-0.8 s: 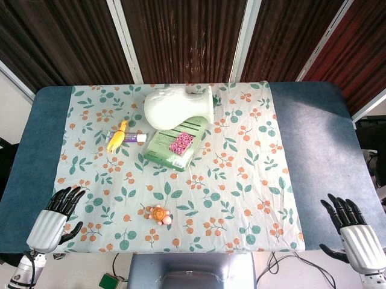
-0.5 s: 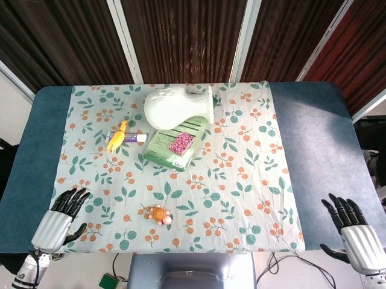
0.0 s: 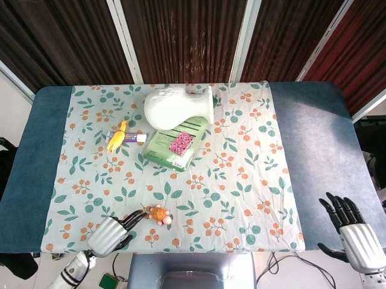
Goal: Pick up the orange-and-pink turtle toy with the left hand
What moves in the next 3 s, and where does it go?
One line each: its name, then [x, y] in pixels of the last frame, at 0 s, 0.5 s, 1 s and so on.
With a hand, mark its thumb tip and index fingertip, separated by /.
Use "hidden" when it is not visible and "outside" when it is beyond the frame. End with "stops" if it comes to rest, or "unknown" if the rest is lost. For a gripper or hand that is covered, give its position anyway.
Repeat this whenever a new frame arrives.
orange-and-pink turtle toy: [160, 215] [160, 215] [158, 214] [157, 212] [155, 210] stops
left robot hand: [131, 236]/[147, 214] [152, 227]/[167, 211] [156, 220]/[164, 210] [156, 217]/[161, 209] [154, 216]/[159, 207] stops
right robot hand: [318, 244]/[320, 200] [325, 243]/[330, 198] stops

